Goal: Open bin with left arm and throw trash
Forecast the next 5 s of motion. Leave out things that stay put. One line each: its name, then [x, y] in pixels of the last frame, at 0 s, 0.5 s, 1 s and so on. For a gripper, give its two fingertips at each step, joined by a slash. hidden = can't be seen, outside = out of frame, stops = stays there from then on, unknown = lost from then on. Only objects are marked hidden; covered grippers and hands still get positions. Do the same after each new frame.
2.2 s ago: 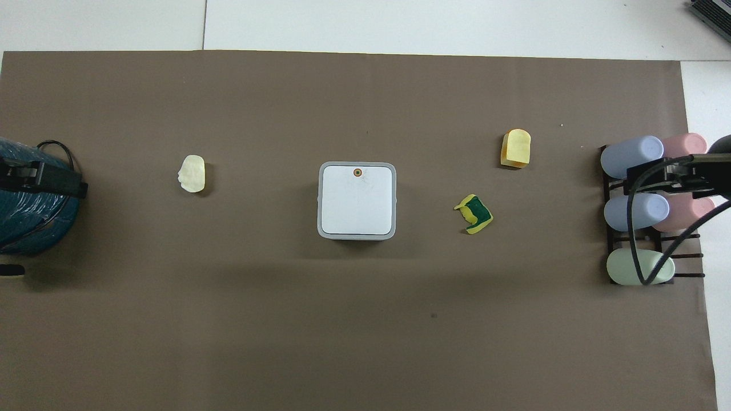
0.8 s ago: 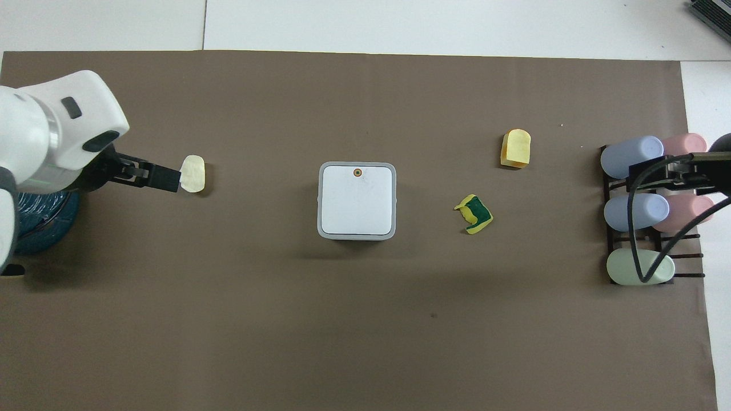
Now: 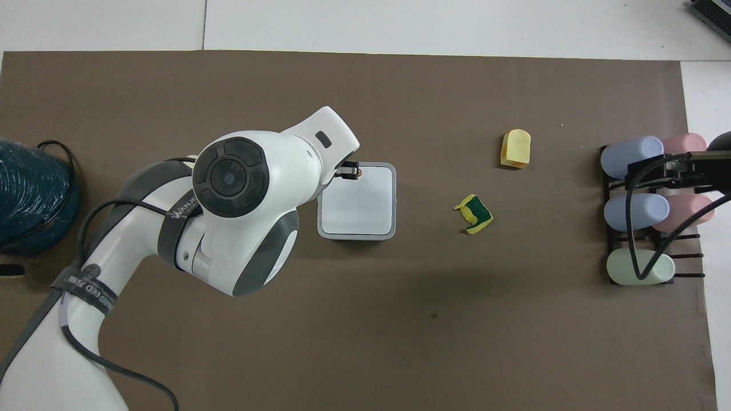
white bin lid: [358, 200] [358, 200] [358, 200] [357, 208] [356, 225] stops
cream foam piece: [192, 174] [192, 174] [192, 174] [192, 174] hidden [192, 174] [192, 174] [191, 171] [207, 153] [242, 148] [275, 160]
yellow foam piece: [516, 148] [516, 148] [516, 148] [516, 148] [516, 148] [516, 148] [514, 148] [476, 157] [400, 183] [361, 200] [353, 202]
robot's left gripper: [341, 163]/[341, 163] [353, 175]/[353, 175] [345, 186]/[344, 186] [284, 206]/[283, 206] [229, 168]/[220, 167] [203, 164]/[162, 159] [205, 171]/[179, 168] [198, 158]/[188, 157] [214, 142]/[208, 141] [264, 145]/[258, 144] [305, 160]/[299, 160]
robot's right gripper: [695, 186]/[630, 183] [694, 184]/[630, 181] [665, 175]/[606, 173] [582, 141]/[536, 143] [543, 143]/[503, 147] [524, 144]/[497, 149] [511, 142]/[506, 142] [426, 161]/[420, 159] [375, 178]/[369, 175] [367, 193]/[350, 185] [381, 193]/[340, 175]

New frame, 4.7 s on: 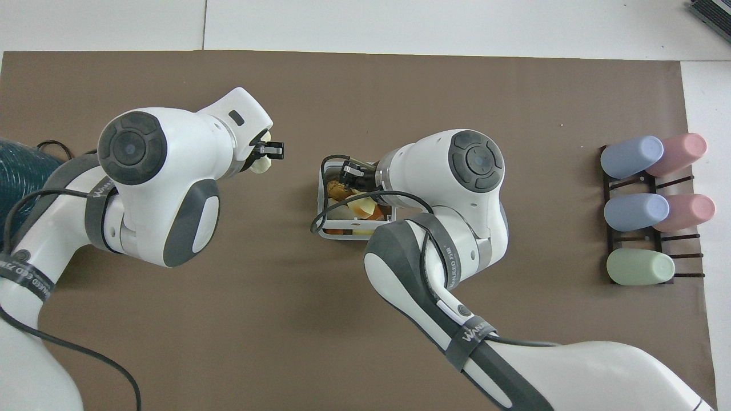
cream foam piece: [258, 152] [286, 165] [320, 179] [361, 195] [372, 204] [372, 210] stops
yellow foam piece: [360, 203] [349, 202] [340, 201] stops
green and yellow sponge: hidden hidden hidden [474, 213] [474, 210] [473, 196] [458, 184] [393, 190] [343, 202] stops
robot's left gripper: [287, 153]/[281, 153] [307, 161]/[301, 161] [350, 182]/[335, 180] [366, 182]/[321, 176] [297, 177]/[249, 175] [167, 179]/[114, 174] [70, 166]/[8, 159] [71, 179]/[9, 172] stops
robot's right gripper: [374, 194]/[344, 180] [404, 179]/[362, 163] [503, 163]/[460, 163] [500, 194]/[464, 209] [494, 209]/[462, 224] [479, 199]/[472, 202] [433, 175]/[431, 175] [345, 192]/[344, 192] [363, 204]/[340, 194] [412, 172]/[367, 162] [541, 136]/[490, 125]

